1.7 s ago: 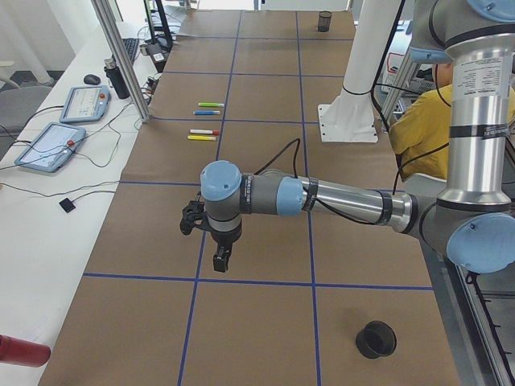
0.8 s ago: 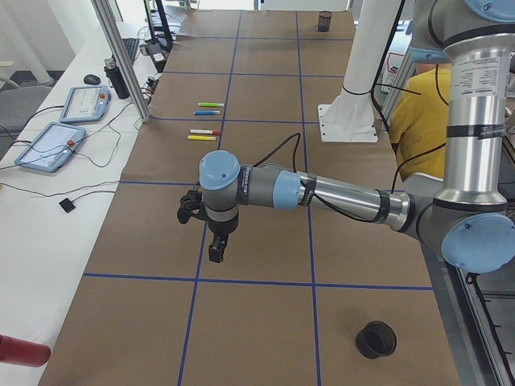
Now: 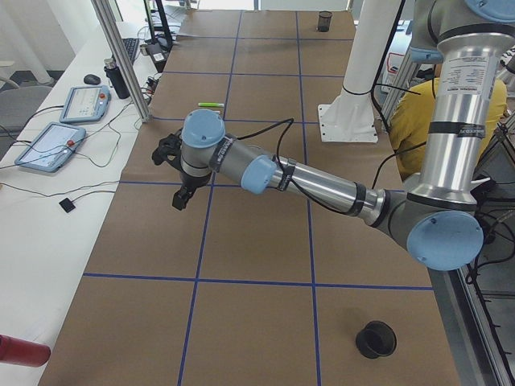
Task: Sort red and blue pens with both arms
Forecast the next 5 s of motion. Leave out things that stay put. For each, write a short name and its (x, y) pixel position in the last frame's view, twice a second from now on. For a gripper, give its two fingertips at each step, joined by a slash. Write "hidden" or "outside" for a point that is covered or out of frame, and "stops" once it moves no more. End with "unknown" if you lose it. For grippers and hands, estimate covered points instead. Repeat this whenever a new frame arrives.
robot's left gripper: (179, 200)/(196, 178) (177, 163)/(190, 144) (188, 136)/(202, 123) (195, 128)/(206, 115) (211, 130)/(215, 116) (214, 128)/(216, 117) (213, 131)/(216, 124) (213, 134)/(216, 128) (214, 136)/(217, 130) stops
robot's right gripper: (249, 3)/outside (241, 5)/outside (235, 19)/(233, 12) (232, 24)/(230, 17) stops

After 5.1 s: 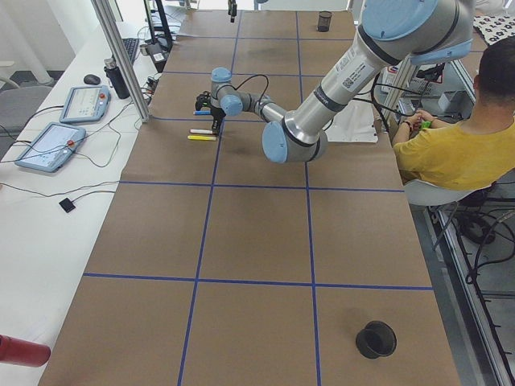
white marker with red cap: (204, 132) (202, 128) (200, 123) (198, 121) (196, 125) (194, 129) (203, 158) (226, 199) (276, 240) (326, 280) (359, 299)
robot's left gripper: (217, 136)/(218, 133) (217, 133)/(218, 130) (214, 124)/(216, 121) (212, 126)/(213, 123) (211, 124)/(212, 121) (211, 129)/(212, 126) (216, 161)/(218, 157) (246, 203)/(246, 198) (297, 246)/(294, 240) (350, 275)/(346, 270) (385, 274)/(379, 270)

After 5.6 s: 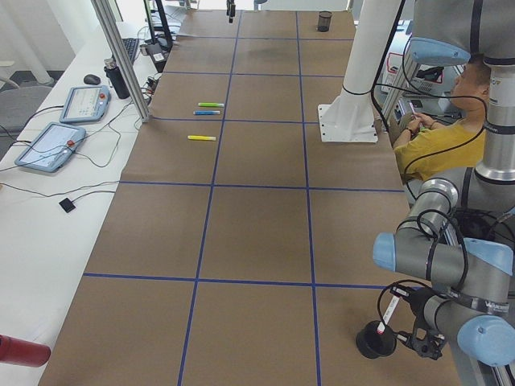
white marker with red cap: (391, 310) (390, 318) (390, 327) (387, 332) (381, 333) stops
robot's left gripper: (403, 290)/(397, 287) (403, 301)/(397, 299) (402, 308)/(396, 306) (405, 314)/(391, 308) (409, 328)/(378, 314) (393, 339)/(361, 315) (339, 332)/(317, 296) (273, 306)/(270, 270) (228, 266)/(235, 236) (222, 255)/(231, 227) (223, 256)/(232, 228)
robot's right gripper: (231, 27)/(229, 20) (231, 27)/(228, 20) (231, 27)/(228, 20) (230, 26)/(228, 20) (230, 26)/(228, 20) (230, 27)/(228, 20) (230, 27)/(228, 20) (230, 28)/(228, 21) (226, 38)/(226, 32) (219, 60)/(221, 53) (209, 78)/(213, 70)

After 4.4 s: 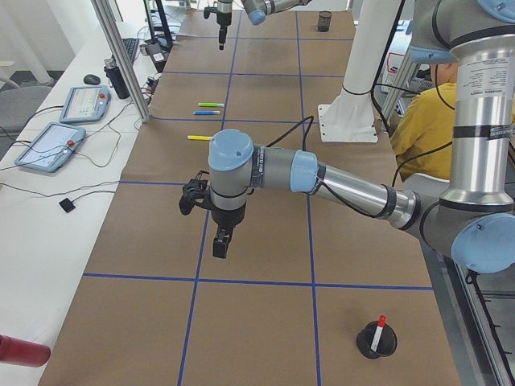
blue pen: (207, 113) (207, 113) (207, 113) (207, 113) (207, 113) (207, 113) (207, 113) (207, 113) (206, 111) (203, 106) (201, 102)
robot's left gripper: (222, 256)/(231, 228) (223, 255)/(232, 227) (222, 262)/(231, 234) (217, 278)/(226, 248) stops
robot's right gripper: (221, 54)/(223, 48) (211, 74)/(214, 67) (206, 90)/(210, 81) (207, 103)/(210, 93) (215, 113)/(217, 101) (218, 115)/(219, 106) (218, 115)/(219, 109) (218, 117)/(219, 112) (219, 118)/(220, 114) (219, 118)/(220, 115) (214, 110)/(214, 108)

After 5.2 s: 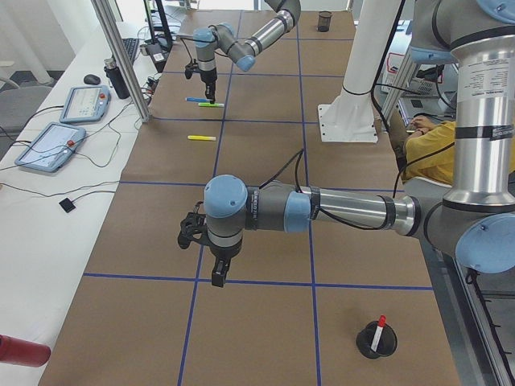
blue pen: (200, 100) (205, 75) (215, 52) (226, 30) (244, 12) (277, 4) (305, 2) (325, 2) (328, 0) hidden hidden
robot's left gripper: (223, 282)/(232, 253) (231, 288)/(239, 258) (231, 288)/(239, 257) (232, 288)/(239, 258) (232, 289)/(240, 259) (235, 291)/(242, 261) (238, 292)/(245, 262) (245, 293)/(250, 262) (247, 293)/(252, 262) (247, 291)/(253, 260) (252, 290)/(257, 259)
robot's right gripper: (213, 103)/(213, 101) (219, 79)/(219, 77) (223, 50)/(223, 49) (231, 28)/(231, 27) (255, 14)/(254, 13) (286, 4)/(284, 3) (316, 4)/(314, 3) (335, 4)/(333, 3) outside outside outside

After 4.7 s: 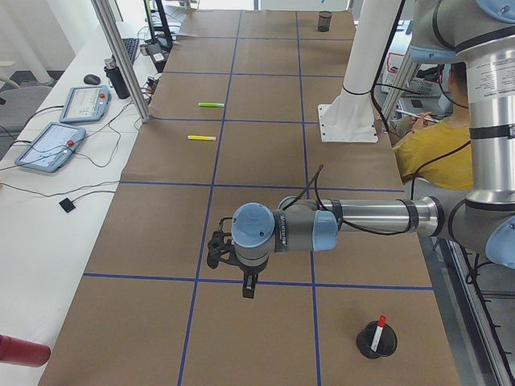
blue pen: hidden hidden (330, 3) (329, 5) (327, 11) (326, 17) stops
robot's left gripper: (249, 290)/(254, 259) (253, 290)/(257, 259) (254, 290)/(258, 259) (255, 291)/(259, 260) (255, 291)/(259, 260) (255, 291)/(259, 260) (256, 292)/(260, 261) (257, 293)/(261, 262) (258, 296)/(262, 265) (251, 294)/(256, 263) (243, 282)/(251, 252)
robot's right gripper: outside (335, 0)/outside (336, 3)/(334, 3) (336, 4)/(334, 4) (337, 4)/(332, 3) (337, 4)/(329, 2) (323, 2)/outside (304, 2)/outside (278, 5)/outside (262, 8)/(261, 1) (258, 13)/(258, 6)

